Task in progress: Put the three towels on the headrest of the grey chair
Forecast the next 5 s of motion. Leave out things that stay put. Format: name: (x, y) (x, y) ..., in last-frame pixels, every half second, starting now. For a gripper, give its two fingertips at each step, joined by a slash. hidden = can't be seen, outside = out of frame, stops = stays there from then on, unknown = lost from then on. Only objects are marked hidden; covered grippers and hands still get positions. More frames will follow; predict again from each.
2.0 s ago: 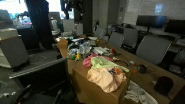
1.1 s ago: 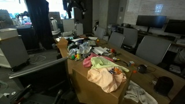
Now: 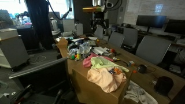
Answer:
gripper: (104, 34)/(94, 33) (102, 40)/(94, 37) (98, 43)/(91, 40) (96, 51)/(89, 48) (97, 57)/(91, 54) (97, 57)/(91, 53) (94, 59)/(89, 55) (95, 62)/(89, 58) (98, 61)/(93, 57) (99, 61)/(93, 57) (97, 63)/(94, 60)

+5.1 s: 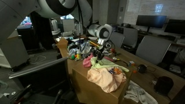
light green towel: (105, 64) (104, 61) (100, 56) (90, 46) (79, 37) (76, 42) (76, 48) (69, 50) (56, 49) (45, 49) (43, 50)
gripper: (97, 63)/(94, 61) (96, 60)/(96, 60) (98, 45)/(97, 45) (90, 31)/(90, 31) (78, 29)/(77, 29) (75, 34)/(74, 34) (76, 41)/(75, 41) (72, 43)/(71, 43) (55, 40)/(54, 40) (42, 37)/(41, 37) (38, 38)/(37, 37)

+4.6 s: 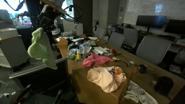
light green towel: (42, 49) (43, 50) (45, 51) (46, 51) (50, 52) (55, 53) (57, 54) (60, 56) (61, 57) (61, 58) (60, 59)
gripper: (41, 37)/(39, 37) (38, 38)/(37, 38) (39, 40)/(38, 39) (43, 40)/(42, 40) (48, 41)/(47, 41) (52, 43)/(51, 43) (54, 45)/(53, 45) (64, 48)/(63, 48) (68, 51)/(68, 51) (66, 51)/(65, 51) (62, 56)/(62, 56)

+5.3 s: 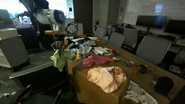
light green towel: (60, 59) (57, 59) (54, 58) (52, 58) (52, 61) (52, 63) stops
gripper: (60, 56)/(59, 56) (51, 55)/(50, 54) (48, 55)/(48, 54) (45, 54)/(45, 53) (47, 54)/(44, 53) (53, 53)/(43, 51) (72, 50)/(62, 47) (92, 44)/(83, 41) (102, 46)/(94, 43) (113, 55)/(105, 53) (112, 63)/(106, 61)

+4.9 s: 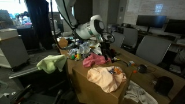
peach cloth with printed letters: (106, 78) (106, 78) (106, 78) (106, 78) (106, 78) (106, 78) (106, 78) (106, 78) (107, 78) (108, 75) (108, 68)
gripper: (114, 62)/(107, 60) (103, 66)/(99, 64) (101, 71)/(97, 68) (97, 76)/(94, 72) (94, 77)/(91, 72) (96, 77)/(93, 73) (97, 75)/(94, 71) (96, 76)/(95, 74) (95, 75)/(95, 75) (99, 63)/(99, 63) (100, 45)/(100, 45)

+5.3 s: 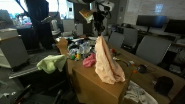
peach cloth with printed letters: (107, 64) (99, 51) (90, 43) (81, 44) (71, 47) (61, 50) (51, 52) (46, 53) (43, 52) (43, 54) (44, 56)
gripper: (100, 36)/(100, 36) (96, 18)/(96, 18) (89, 3)/(88, 3) (72, 5)/(72, 5) (60, 9)/(60, 9) (51, 10)/(51, 10) (39, 11)/(39, 11) (28, 10)/(28, 10) (24, 10)/(24, 10) (27, 15)/(27, 15) (32, 20)/(31, 20)

